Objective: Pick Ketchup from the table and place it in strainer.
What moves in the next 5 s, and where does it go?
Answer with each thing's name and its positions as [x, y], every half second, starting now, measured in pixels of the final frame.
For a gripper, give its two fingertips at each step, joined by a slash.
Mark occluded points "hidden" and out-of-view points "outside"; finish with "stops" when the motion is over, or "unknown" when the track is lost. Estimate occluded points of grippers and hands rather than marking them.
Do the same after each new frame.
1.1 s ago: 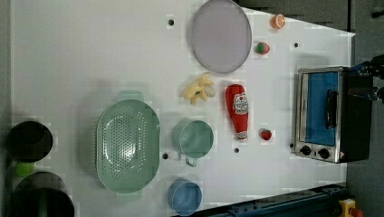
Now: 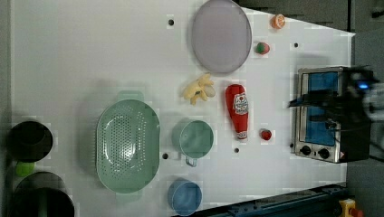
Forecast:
red ketchup bottle: [238, 110] [238, 110] [238, 110] [239, 110] [247, 106] [267, 96] [271, 92] [214, 116] [158, 134] [127, 136] [127, 136]
black robot gripper: [289, 105]/[308, 118] [251, 117]/[279, 115] [240, 111]/[268, 111] [228, 116]/[253, 114] [231, 117]/[253, 115] [249, 106]/[272, 107] [248, 104]/[275, 107] [191, 128]/[218, 132] [143, 144]/[169, 147] [133, 140]/[157, 141] [233, 114]/[255, 124]

